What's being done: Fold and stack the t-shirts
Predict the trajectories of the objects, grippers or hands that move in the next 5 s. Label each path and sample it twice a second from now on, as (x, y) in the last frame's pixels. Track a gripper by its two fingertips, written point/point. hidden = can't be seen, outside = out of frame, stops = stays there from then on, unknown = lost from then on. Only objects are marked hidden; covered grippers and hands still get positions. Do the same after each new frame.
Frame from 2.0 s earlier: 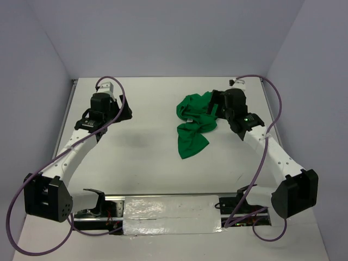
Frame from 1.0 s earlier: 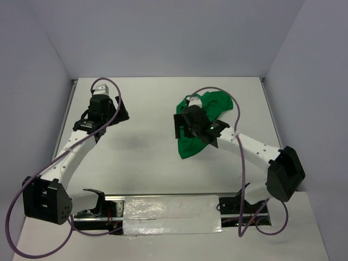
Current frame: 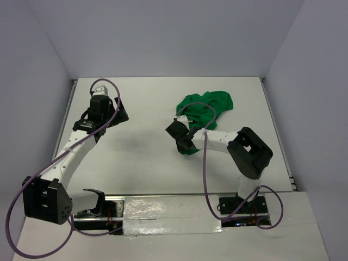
green t-shirt: (201, 118) (178, 108) (167, 104) (183, 135) (187, 137) (177, 104) (165, 93) (165, 120) (165, 125) (165, 125) (164, 111)
robot's left gripper: (109, 120)/(126, 114) (86, 125)/(101, 114) (80, 114)/(94, 101) (131, 133)/(146, 127) (157, 152)/(165, 150) (145, 90)/(145, 90) (113, 101)/(126, 97) (115, 110)/(129, 102) (128, 147)/(140, 140) (134, 134)/(142, 130) (134, 133)/(134, 133)
robot's right gripper: (184, 147)/(184, 147) (143, 85)/(143, 85) (169, 50)/(169, 50) (225, 121)/(225, 121) (227, 123)/(227, 123) (228, 80)/(228, 80) (232, 107)/(238, 112) (224, 116)/(232, 122) (212, 132)/(221, 137) (219, 145)/(233, 154) (222, 150)/(222, 150)

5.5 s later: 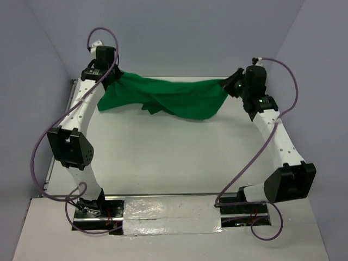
green t-shirt: (163, 96) (162, 109) (163, 115) (163, 115) (163, 115) (162, 116) (161, 117) (161, 117) stops
robot's left gripper: (117, 75)/(117, 75) (105, 142)/(120, 134) (114, 115)/(125, 107) (123, 118)/(133, 113) (127, 119)/(130, 117) (122, 124)/(122, 124) (114, 160)/(126, 149) (115, 145)/(124, 135) (114, 144)/(119, 137) (114, 142)/(114, 142) (115, 149)/(115, 149)
robot's right gripper: (220, 83)/(220, 83) (218, 150)/(222, 153) (219, 131)/(226, 137) (218, 134)/(226, 139) (218, 134)/(225, 139) (217, 136)/(225, 142) (217, 141)/(225, 146) (217, 141)/(225, 146) (217, 143)/(225, 148) (214, 152)/(224, 159) (209, 147)/(213, 150)

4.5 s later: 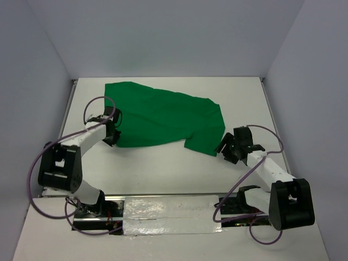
green t-shirt: (161, 118) (160, 120) (161, 122) (161, 123) (166, 115) (178, 104) (187, 117) (187, 136) (172, 145) (160, 135) (159, 138)
robot's left gripper: (114, 142)/(114, 142) (115, 149)/(115, 149) (113, 147)/(113, 147) (113, 146)/(113, 146) (112, 128)/(112, 128) (89, 76)/(89, 76) (72, 67)/(72, 67) (100, 86)/(100, 86) (106, 113)/(106, 113) (95, 108)/(95, 108) (94, 112)/(94, 112)
robot's right gripper: (215, 151)/(224, 157) (208, 146)/(214, 150) (212, 154)/(220, 162) (208, 146)/(214, 154) (216, 125)/(216, 125) (259, 77)/(259, 77) (324, 73)/(324, 73) (275, 58)/(275, 58) (211, 81)/(211, 81) (193, 76)/(193, 76) (197, 94)/(197, 94)

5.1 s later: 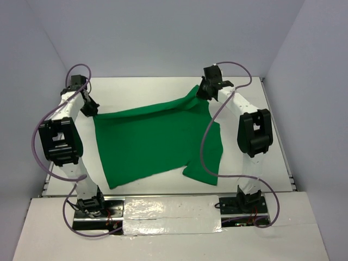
green t-shirt: (159, 139) (160, 141) (160, 144) (160, 144) (160, 144) (160, 144) (159, 139) (157, 129) stops
robot's left gripper: (95, 115)/(95, 115) (97, 126)/(97, 126) (94, 136)/(102, 130) (101, 122)/(115, 113) (106, 132)/(119, 123) (106, 132)/(119, 123) (106, 130)/(119, 121) (105, 113)/(115, 103) (92, 112)/(103, 101) (91, 122)/(98, 115) (96, 119)/(99, 116)
robot's right gripper: (198, 96)/(198, 96) (202, 101)/(202, 101) (208, 127)/(212, 129) (207, 100)/(212, 102) (205, 110)/(213, 113) (207, 109)/(207, 110) (205, 107)/(205, 107) (203, 99)/(204, 100) (202, 94)/(212, 100) (207, 89)/(218, 95) (207, 93)/(217, 99)

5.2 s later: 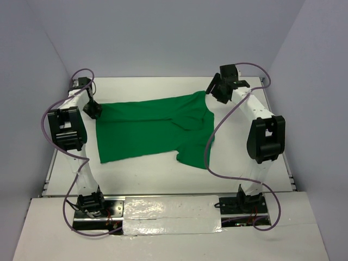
green t-shirt: (157, 129) (157, 129) (157, 130) (158, 130) (158, 130) (158, 130) (158, 130) (158, 129) (157, 127) (156, 121) (156, 118)
robot's left gripper: (96, 119)/(98, 116) (95, 116)/(95, 116) (97, 127)/(97, 127) (88, 128)/(100, 117) (91, 150)/(104, 138) (100, 166)/(109, 155) (103, 160)/(103, 160) (103, 159)/(103, 159) (101, 152)/(101, 152) (102, 141)/(102, 141) (104, 132)/(104, 132)
robot's right gripper: (207, 93)/(217, 99) (206, 94)/(216, 100) (205, 96)/(215, 102) (202, 110)/(214, 115) (206, 137)/(217, 142) (208, 160)/(218, 166) (205, 163)/(211, 168) (210, 161)/(210, 161) (214, 140)/(214, 140) (212, 114)/(212, 114) (208, 103)/(208, 103)

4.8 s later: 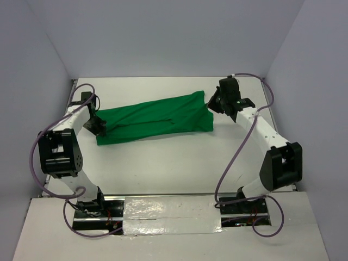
robot's left gripper: (104, 135)/(104, 135) (100, 132)/(105, 125) (102, 128)/(113, 118) (105, 136)/(116, 127) (106, 132)/(115, 124) (109, 128)/(109, 128) (107, 127)/(107, 127) (106, 124)/(106, 124) stops
robot's right gripper: (208, 105)/(208, 105) (203, 94)/(205, 96) (197, 106)/(206, 110) (186, 115)/(193, 119) (184, 115)/(191, 119) (186, 116)/(188, 118) (186, 115)/(191, 118) (188, 116)/(194, 120) (189, 113)/(195, 118) (187, 114)/(192, 119) (187, 112)/(190, 115)

